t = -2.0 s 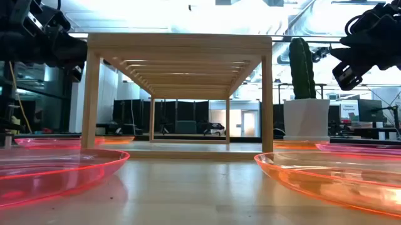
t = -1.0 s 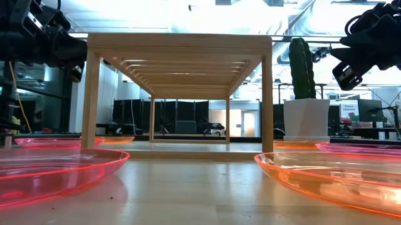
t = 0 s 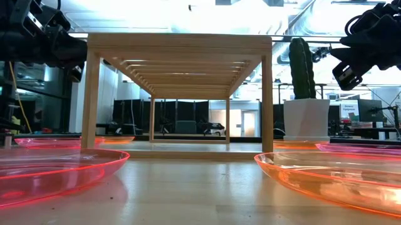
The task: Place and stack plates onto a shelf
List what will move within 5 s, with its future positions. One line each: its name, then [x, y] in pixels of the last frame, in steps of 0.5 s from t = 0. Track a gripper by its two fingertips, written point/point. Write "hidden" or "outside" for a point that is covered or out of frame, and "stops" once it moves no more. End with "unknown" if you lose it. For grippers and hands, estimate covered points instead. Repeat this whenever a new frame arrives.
robot's right gripper: [341, 43]/[333, 51] [341, 43]/[333, 51] [341, 43]/[333, 51] [341, 43]/[333, 51] [341, 43]/[333, 51] [341, 43]/[333, 51] [337, 42]/[330, 50] [314, 13]/[311, 22] [330, 56]/[334, 65] outside outside

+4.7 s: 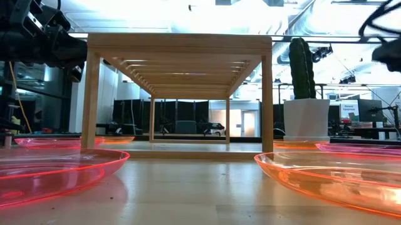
translucent purple-pink plate: [363, 149] [364, 147] [364, 140] [362, 120] [360, 100] [358, 88] hidden [209, 29] hidden hidden hidden
robot's right gripper: outside outside outside outside outside outside outside [253, 12]/[253, 12] [217, 71]/[217, 71] [212, 78]/[212, 78] [213, 77]/[214, 78]

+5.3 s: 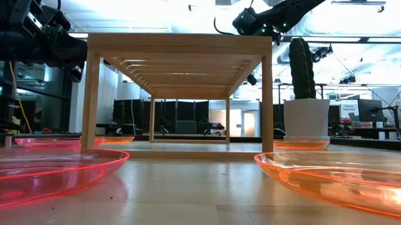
translucent orange plate: [112, 139] [112, 139] [112, 139] [112, 139] [112, 139] [112, 139] [112, 139] [112, 139] [112, 139] [112, 139] [107, 125]
robot's left gripper: [102, 51]/[102, 51] [102, 51]/[102, 51] [102, 51]/[102, 51] [101, 18]/[101, 18] outside [99, 65]/[105, 61] [98, 113]/[102, 112] [100, 129]/[101, 130] [102, 137]/[101, 139] [101, 141]/[102, 143] [106, 130]/[106, 131]
robot's right gripper: [211, 74]/[217, 81] [262, 53]/[271, 60] outside/[277, 17] outside outside outside outside outside stops

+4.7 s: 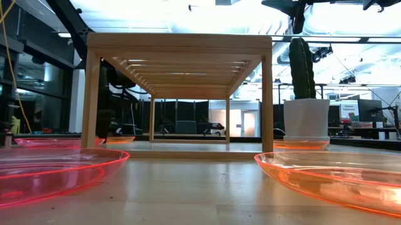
translucent orange plate: [112, 139] [104, 116] [107, 84] [152, 28] [187, 26] [189, 32] hidden hidden hidden hidden hidden
robot's left gripper: [99, 143]/[100, 145] [106, 120]/[106, 120] [108, 72]/[108, 72] [145, 3]/[145, 3] [166, 18]/[166, 18] [168, 30]/[168, 30] [166, 26]/[161, 24] outside outside stops
robot's right gripper: outside/[262, 1] outside/[262, 2] outside outside outside outside outside [220, 10]/[226, 21] [199, 61]/[199, 61] [199, 88]/[199, 88] [197, 89]/[197, 89]

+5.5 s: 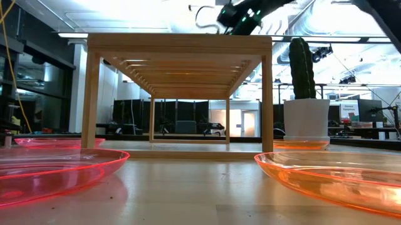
translucent orange plate: [298, 145] [298, 145] [298, 145] [298, 145] [298, 145] [298, 145] [298, 145] [298, 145] [298, 145] [292, 125] [272, 54]
robot's right gripper: [211, 72]/[211, 72] [247, 35]/[247, 35] outside outside [267, 1]/[267, 1] [328, 88]/[331, 89] [317, 131]/[330, 139] [317, 141]/[330, 149] [328, 151]/[329, 152] [315, 121]/[315, 121] [297, 44]/[297, 44]

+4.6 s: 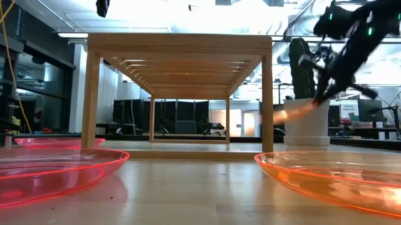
translucent orange plate: [289, 114] [268, 39] [221, 36] hidden hidden hidden hidden hidden hidden hidden hidden
robot's left gripper: outside outside outside outside outside outside outside outside [101, 79]/[106, 75] [81, 118]/[84, 116] [79, 141]/[79, 140]
robot's right gripper: [313, 105]/[313, 105] [289, 38]/[289, 38] [232, 37]/[232, 37] [227, 47]/[227, 47] [224, 54]/[225, 55] [222, 41]/[230, 53] outside outside outside outside outside

